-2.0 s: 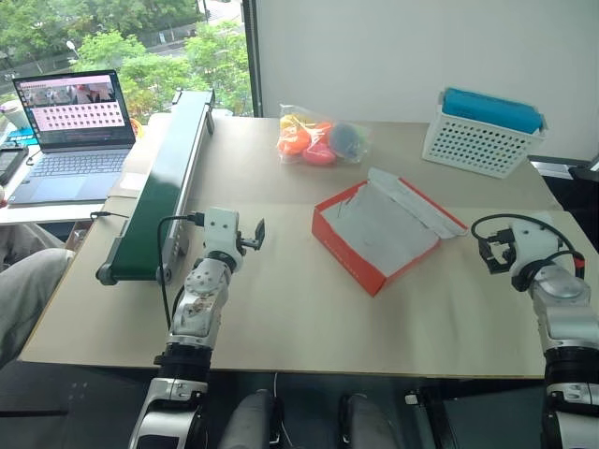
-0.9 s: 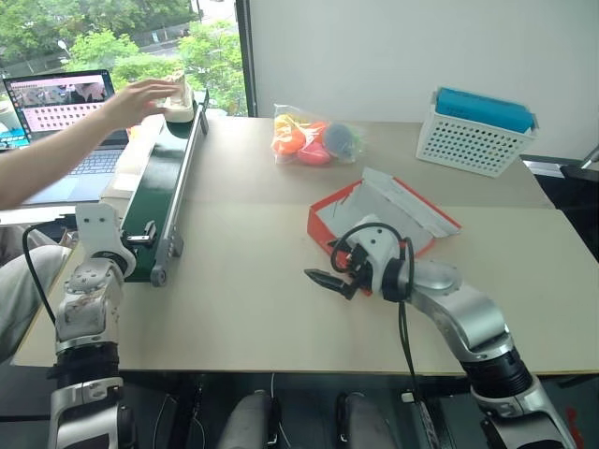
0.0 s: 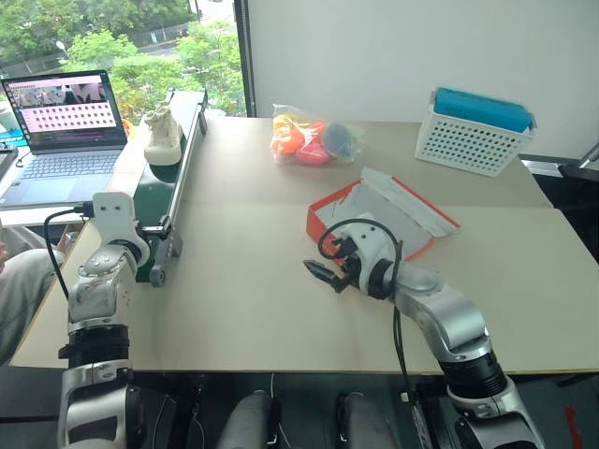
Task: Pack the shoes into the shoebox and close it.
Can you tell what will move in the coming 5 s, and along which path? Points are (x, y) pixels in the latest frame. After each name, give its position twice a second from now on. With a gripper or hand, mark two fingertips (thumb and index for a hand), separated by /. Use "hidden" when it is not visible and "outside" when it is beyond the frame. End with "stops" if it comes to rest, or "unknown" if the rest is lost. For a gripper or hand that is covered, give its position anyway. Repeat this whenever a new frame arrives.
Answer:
cream perforated shoe: (163, 137) (152, 165) (145, 181) (140, 192) (139, 195) (174, 191) (249, 200) (287, 210) (285, 210) (265, 201) (279, 206)
left gripper: (123, 217)/(168, 215) (126, 210)/(170, 209) (126, 206)/(160, 204) (126, 202)/(149, 202) (127, 200)/(147, 201) (165, 188)/(180, 186) (238, 195)/(250, 192) (285, 210)/(297, 209) (285, 210)/(296, 209) (259, 198)/(271, 196) (271, 200)/(282, 198)
right gripper: (303, 261)/(331, 239) (307, 259)/(335, 239) (308, 260)/(337, 240) (310, 261)/(338, 241) (312, 261)/(340, 241) (313, 259)/(341, 240) (306, 199)/(314, 199) (289, 194)/(308, 217) (288, 193)/(307, 217) (290, 194)/(308, 217) (281, 186)/(300, 212)

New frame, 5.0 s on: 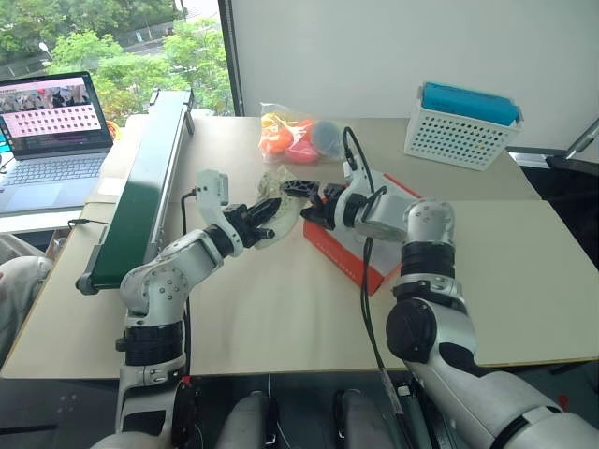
cream perforated shoe: (279, 206) (279, 199) (324, 173) (377, 155) (375, 223) (384, 225) (387, 225) stops
cream perforated shoe: hidden hidden hidden hidden (10, 259) (13, 264) (16, 266) (17, 264) (36, 140) (182, 92) (174, 111)
red shoebox with hinged lid: (375, 233) (375, 233) (377, 233) (378, 233) (378, 233) (381, 233) (385, 233) stops
left gripper: (271, 200)/(282, 198) (272, 199)/(284, 198) (281, 202)/(295, 204) (294, 209)/(312, 214) (314, 234)/(330, 246) (312, 237)/(328, 250) (269, 226)/(291, 234) (165, 195)/(203, 191) (118, 200)/(157, 197) (126, 204)/(168, 201) (126, 207)/(168, 204)
right gripper: (281, 186)/(300, 212) (289, 192)/(298, 200) (337, 164)/(344, 174) (386, 145)/(394, 152) (369, 212)/(379, 207) (373, 219)/(385, 211) (366, 213)/(385, 199) (349, 181)/(374, 162) (360, 260)/(383, 237) (336, 273)/(360, 248) (331, 262)/(359, 239)
human hand: outside outside outside outside outside outside (7, 268)/(9, 287) (9, 272)/(11, 288) (34, 139)/(53, 157) (187, 90)/(185, 63) outside

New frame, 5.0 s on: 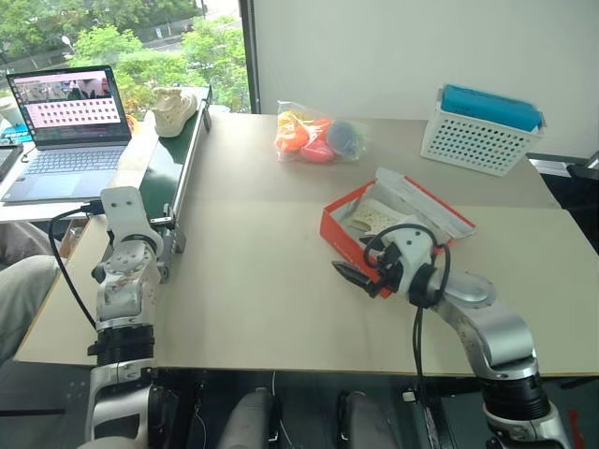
cream perforated shoe: (174, 111) (163, 138) (153, 163) (145, 185) (161, 175) (221, 169) (292, 179) (332, 183) (366, 186) (379, 220) (384, 225)
left gripper: (126, 207)/(168, 204) (120, 207)/(162, 206) (111, 207)/(153, 207) (118, 205)/(154, 207) (150, 191)/(172, 190) (219, 182)/(233, 180) (283, 196)/(296, 195) (309, 208)/(324, 212) (308, 224)/(333, 237) (314, 246)/(340, 269) (314, 254)/(340, 278)
right gripper: (331, 262)/(359, 239) (325, 264)/(355, 242) (321, 263)/(351, 242) (324, 258)/(353, 238) (325, 250)/(356, 231) (328, 219)/(354, 211) (330, 180)/(344, 186) (343, 166)/(353, 174) (374, 166)/(384, 169) (376, 204)/(387, 199) (366, 210)/(377, 204)

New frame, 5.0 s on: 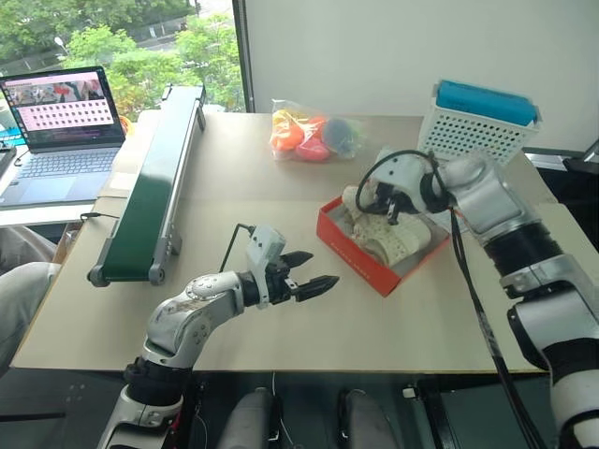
cream perforated shoe: (387, 226) (385, 236) (383, 237) (384, 236) (387, 234) (387, 234) (387, 234) (395, 233) (400, 233) (395, 228) (383, 217)
cream perforated shoe: (384, 225) (370, 245) (368, 246) (373, 250) (373, 242) (372, 242) (372, 242) (376, 242) (380, 243) (377, 239) (365, 228)
red shoebox with hinged lid: (386, 235) (386, 235) (386, 235) (386, 235) (386, 235) (386, 235) (386, 235) (394, 235) (401, 234) (398, 230) (387, 219)
left gripper: (314, 254)/(340, 278) (314, 253)/(341, 276) (314, 250)/(341, 272) (314, 250)/(342, 271) (314, 248)/(341, 269) (314, 246)/(341, 268) (314, 245)/(342, 267) (312, 247)/(339, 268) (310, 247)/(337, 268) (315, 243)/(342, 267) (320, 242)/(346, 266)
right gripper: (366, 210)/(377, 204) (353, 237)/(364, 230) (352, 235)/(365, 229) (357, 254)/(369, 238) (363, 235)/(372, 208) (364, 227)/(373, 205) (364, 220)/(374, 203) (359, 224)/(364, 206) (422, 220)/(417, 202) (474, 232)/(467, 220) (431, 240)/(430, 235)

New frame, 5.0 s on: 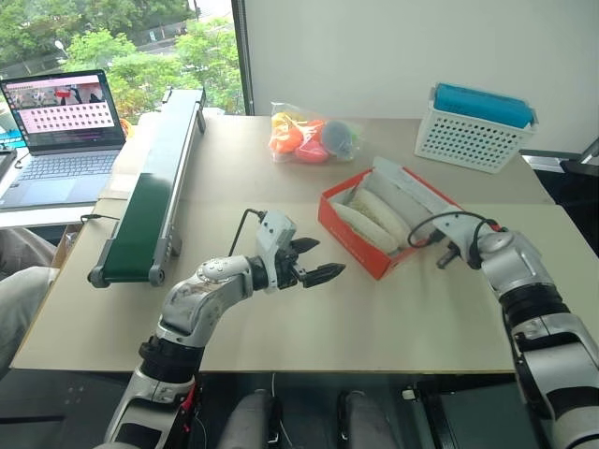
cream perforated shoe: (383, 217) (367, 209) (369, 208) (369, 208) (361, 201) (358, 201) (361, 202) (362, 210) (332, 232) (338, 229) (339, 228)
cream perforated shoe: (365, 228) (347, 219) (343, 214) (343, 214) (338, 208) (336, 208) (338, 207) (333, 213) (303, 235) (305, 228) (305, 227)
red shoebox with hinged lid: (387, 219) (373, 212) (373, 210) (373, 210) (365, 204) (363, 204) (365, 204) (362, 212) (334, 234) (339, 231) (340, 230)
left gripper: (320, 242)/(346, 266) (320, 238)/(346, 262) (321, 240)/(346, 265) (322, 240)/(347, 265) (315, 247)/(342, 269) (313, 245)/(340, 268) (313, 249)/(340, 271) (312, 247)/(340, 270) (310, 245)/(337, 267) (314, 243)/(341, 265) (264, 220)/(286, 254)
right gripper: (431, 240)/(430, 235) (385, 247)/(391, 236) (361, 250)/(371, 239) (390, 258)/(400, 246) (377, 261)/(386, 245) (369, 250)/(379, 233) (373, 247)/(379, 235) (364, 259)/(368, 251) (343, 279)/(346, 269) (338, 264)/(338, 239) (367, 242)/(381, 226)

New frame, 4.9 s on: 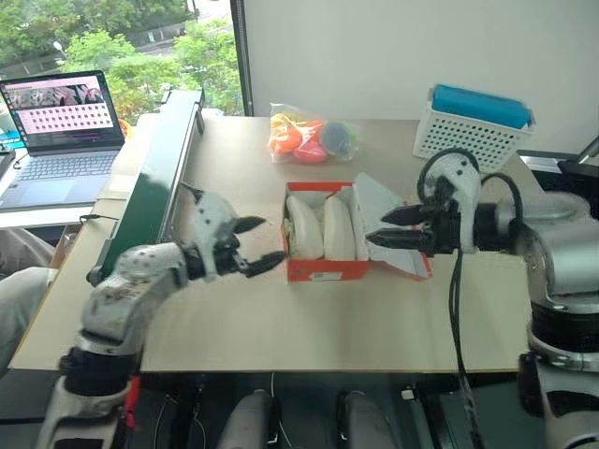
red shoebox with hinged lid: (340, 230) (340, 230) (340, 230) (340, 230) (331, 229) (334, 229) (335, 229) (340, 227) (335, 220) (323, 228) (328, 229)
left gripper: (266, 220)/(287, 254) (255, 221)/(278, 256) (252, 222)/(275, 256) (256, 219)/(279, 255) (259, 215)/(280, 251) (259, 218)/(281, 253) (262, 217)/(282, 252) (262, 218)/(284, 252) (265, 213)/(286, 248) (262, 212)/(286, 243) (246, 211)/(276, 234)
right gripper: (366, 238)/(380, 220) (376, 270)/(391, 266) (390, 298)/(401, 295) (401, 289)/(410, 285) (448, 242)/(457, 243) (404, 290)/(409, 283) (380, 276)/(388, 275) (401, 261)/(411, 258) (391, 226)/(406, 219) (325, 232)/(340, 228) (363, 218)/(369, 206)

